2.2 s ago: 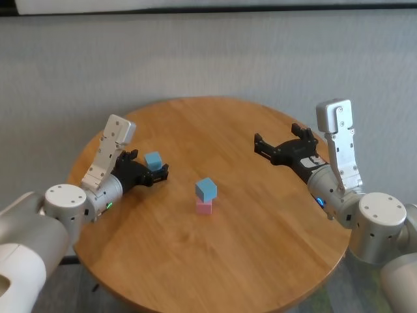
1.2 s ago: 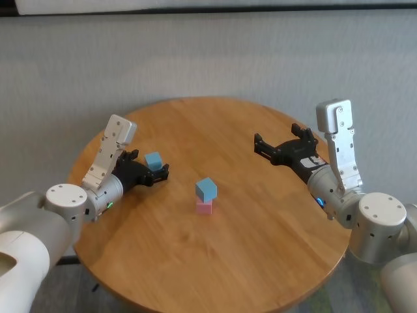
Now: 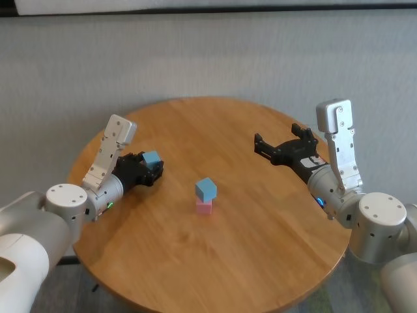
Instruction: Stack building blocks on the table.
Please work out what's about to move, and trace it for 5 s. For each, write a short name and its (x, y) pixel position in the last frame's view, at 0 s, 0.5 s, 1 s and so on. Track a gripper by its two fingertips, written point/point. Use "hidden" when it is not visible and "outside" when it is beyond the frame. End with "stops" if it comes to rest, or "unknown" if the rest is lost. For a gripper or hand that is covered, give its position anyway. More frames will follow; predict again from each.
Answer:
light blue cube block: (152, 160) (147, 158) (130, 158) (138, 158) (142, 158) (144, 159) (146, 157) (150, 148) (163, 151) (177, 153) (191, 156)
robot's left gripper: (141, 157)/(157, 164) (125, 155)/(141, 163) (116, 154)/(132, 163) (127, 156)/(143, 164) (132, 156)/(148, 164) (133, 156)/(149, 164) (135, 153)/(151, 161) (137, 143)/(154, 151) (157, 139)/(174, 149) (178, 144)/(194, 156) (181, 145)/(197, 157)

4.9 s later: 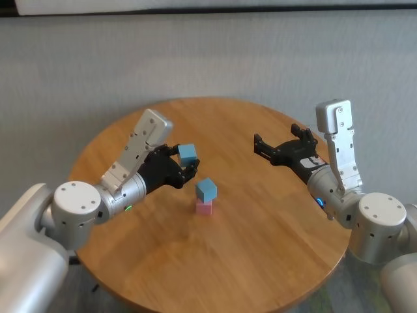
light blue cube block: (188, 155) (202, 158) (211, 169) (213, 173) (210, 174) (206, 174) (204, 174) stops
robot's left gripper: (180, 145)/(196, 157) (191, 149)/(207, 162) (204, 160)/(219, 174) (205, 164)/(220, 178) (201, 166)/(216, 179) (197, 166)/(212, 178) (195, 166)/(211, 179) (196, 168)/(211, 180) (197, 169)/(212, 181) (196, 167)/(213, 180) (193, 162)/(216, 180)

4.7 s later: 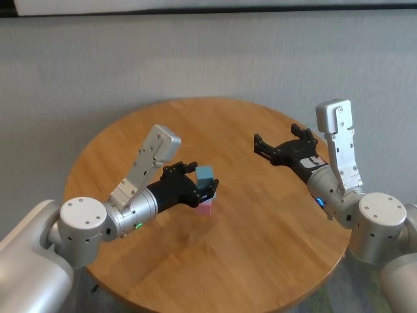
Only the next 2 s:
robot's left gripper: (195, 165)/(214, 180) (192, 158)/(217, 179) (178, 143)/(208, 166) (126, 133)/(158, 152) (98, 135)/(131, 151)

